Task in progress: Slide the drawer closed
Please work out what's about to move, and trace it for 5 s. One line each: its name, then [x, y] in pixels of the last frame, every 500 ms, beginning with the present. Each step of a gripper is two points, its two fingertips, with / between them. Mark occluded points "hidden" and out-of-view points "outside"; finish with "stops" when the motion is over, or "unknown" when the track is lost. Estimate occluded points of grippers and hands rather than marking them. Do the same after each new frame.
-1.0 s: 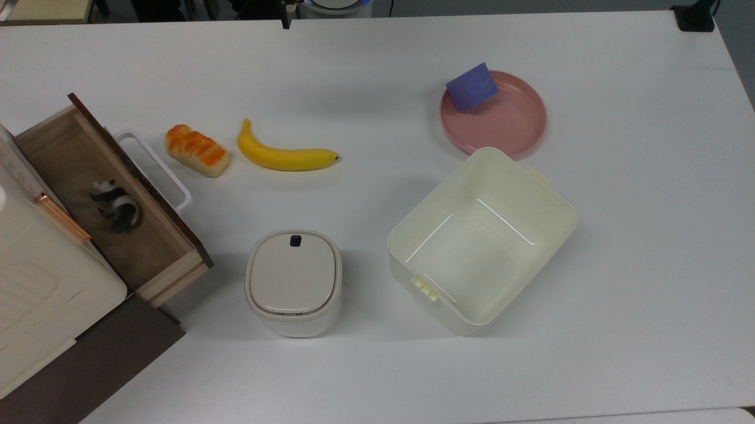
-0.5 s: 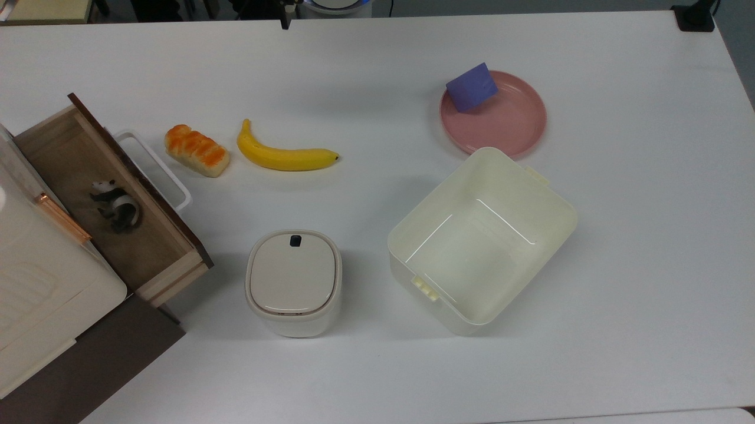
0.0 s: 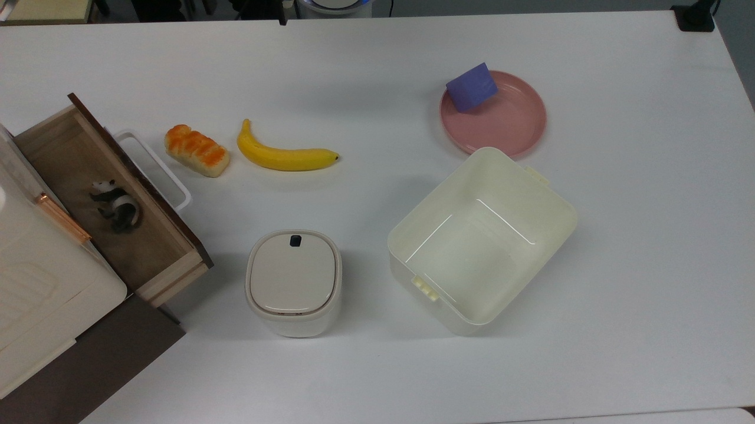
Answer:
wooden drawer with white handle: [111, 203] [111, 203] [111, 203] [111, 203] [111, 203] [111, 203] [109, 204] [90, 216] [55, 241] stops
gripper: [214, 13]/[281, 23] [214, 13]/[281, 23] [216, 10]/[282, 21] [218, 14]/[270, 23] [225, 43]/[226, 43] [197, 119]/[197, 119] [192, 157]/[193, 157] [147, 177]/[148, 177] [99, 183]/[99, 183] [91, 183]/[91, 183] [168, 136]/[169, 137]

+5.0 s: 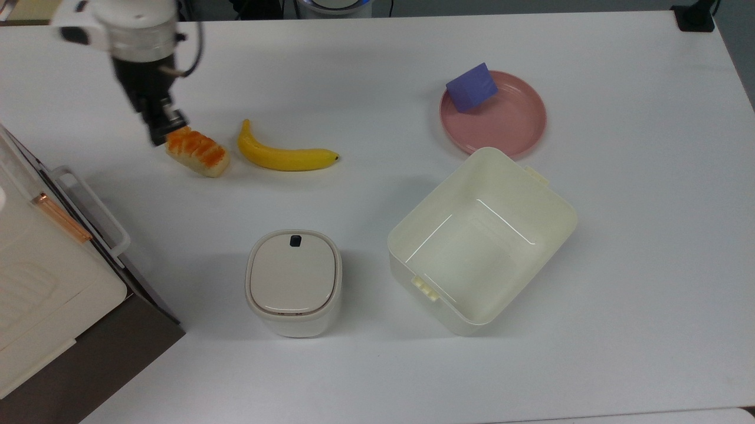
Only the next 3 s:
gripper: [157, 141]/[157, 141] [230, 100]/[231, 100] [221, 51]/[248, 57] [184, 15]/[251, 28] [185, 4]/[253, 18] [204, 6]/[267, 27] [200, 15]/[267, 31]

